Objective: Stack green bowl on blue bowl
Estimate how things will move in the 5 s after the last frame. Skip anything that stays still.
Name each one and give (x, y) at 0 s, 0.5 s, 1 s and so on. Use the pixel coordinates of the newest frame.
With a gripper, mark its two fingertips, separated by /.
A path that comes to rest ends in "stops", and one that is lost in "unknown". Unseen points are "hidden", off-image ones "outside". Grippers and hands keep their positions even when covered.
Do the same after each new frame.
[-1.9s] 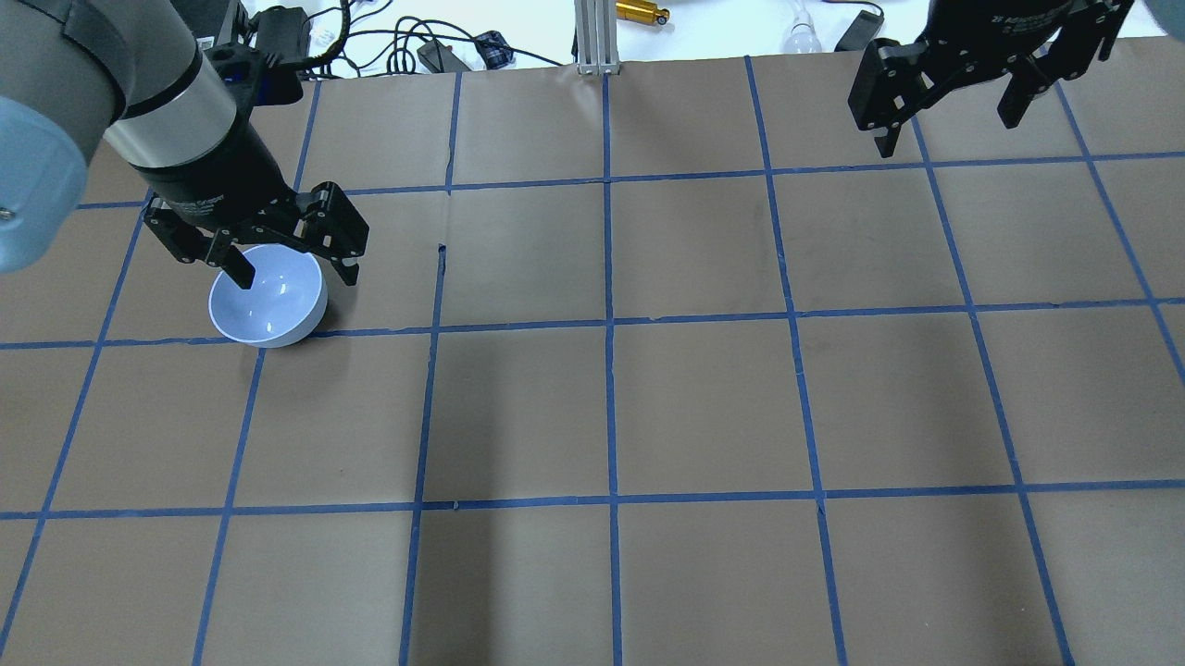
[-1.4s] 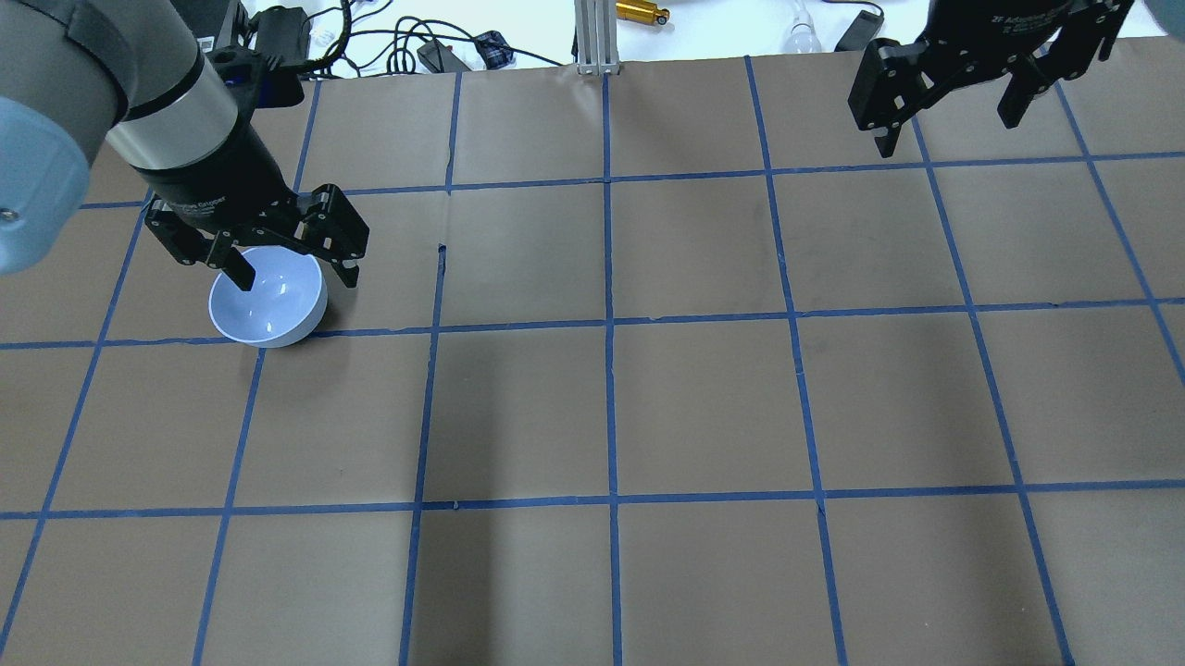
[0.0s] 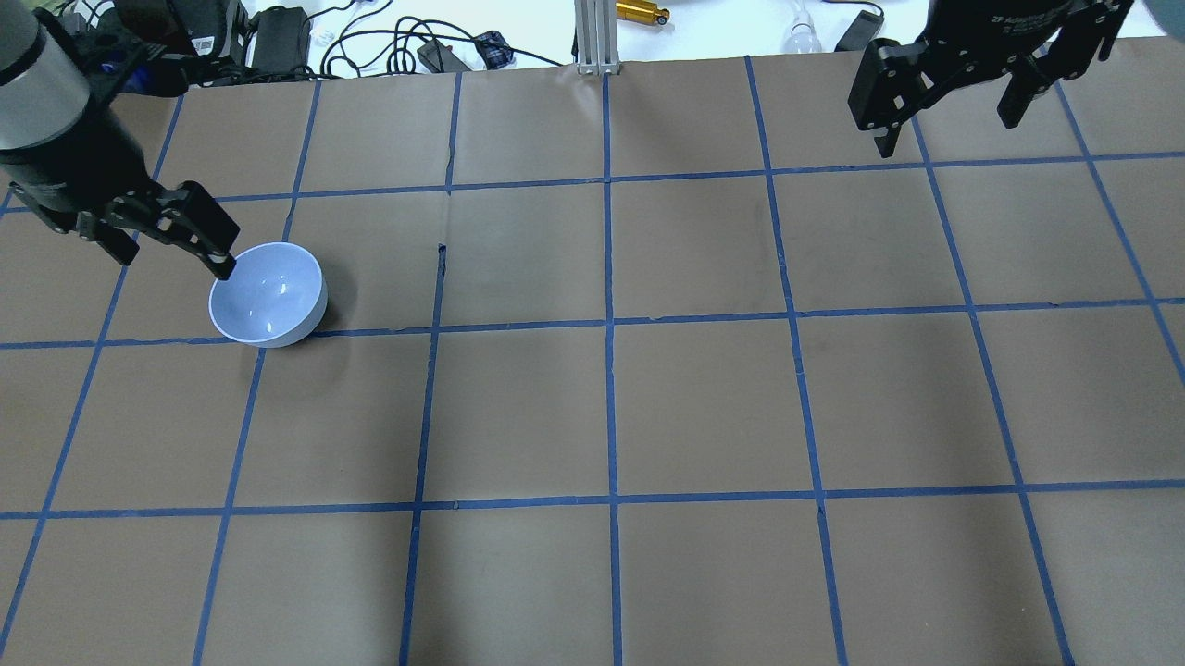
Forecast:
left gripper: (126, 261)/(224, 278) (30, 275)/(108, 301) (0, 289)/(43, 320) outside outside outside outside outside outside outside outside

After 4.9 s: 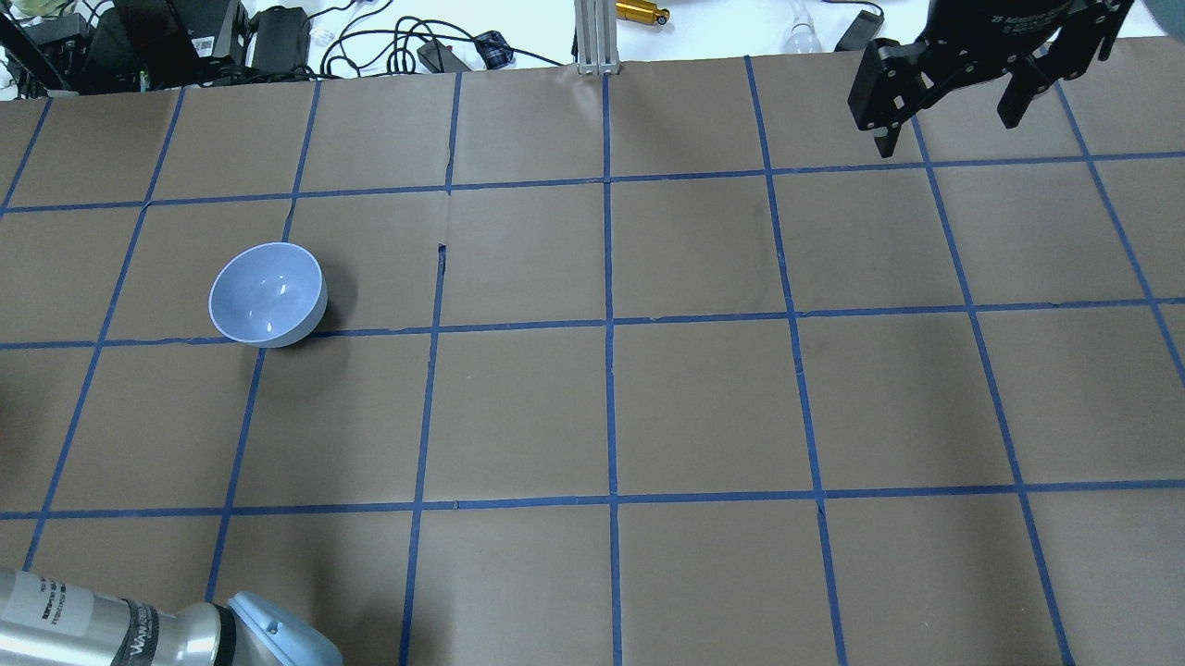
green bowl: hidden hidden hidden hidden hidden hidden (46, 213) (138, 204) (194, 228) (227, 261) (241, 275)
left gripper: outside outside outside outside outside outside (32, 261)/(52, 268) (133, 250)/(157, 256) (198, 270)/(220, 276) (237, 301)/(256, 308) (237, 289)/(269, 306)

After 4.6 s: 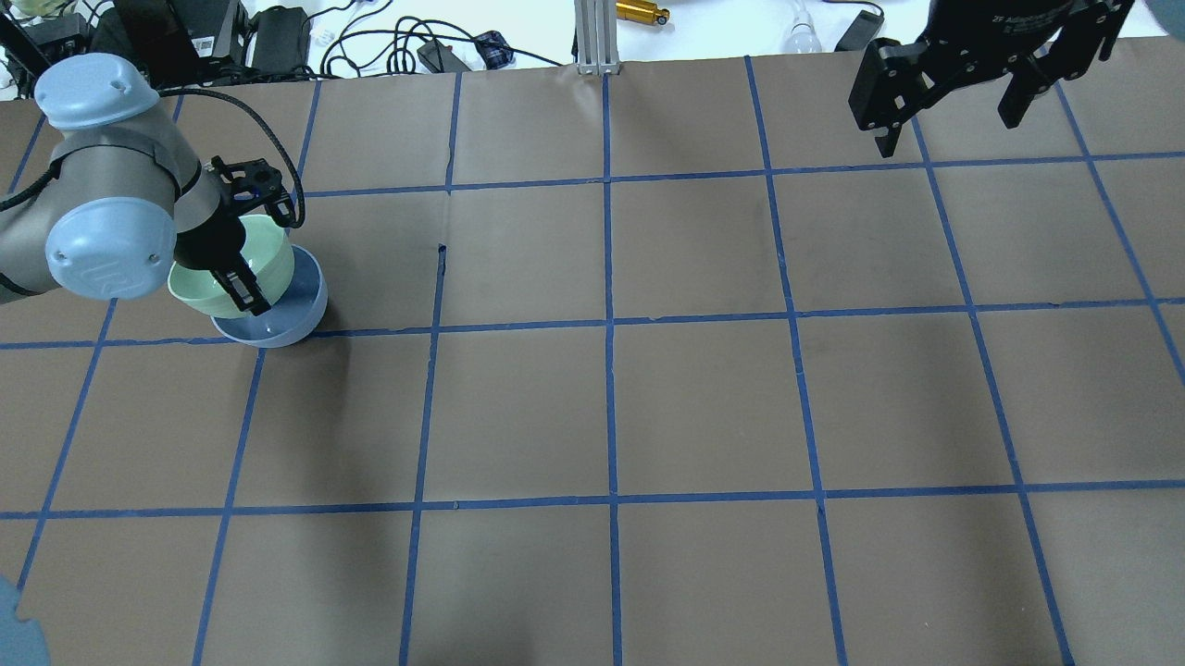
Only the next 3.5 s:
green bowl: (231, 266) (243, 276) (254, 286) stops
left gripper: (243, 305)/(261, 313) (236, 287)/(270, 304) (229, 268)/(279, 296) (231, 258)/(297, 284) (240, 257)/(324, 269) (250, 255)/(350, 254) (251, 260)/(353, 260) (252, 263)/(355, 265)

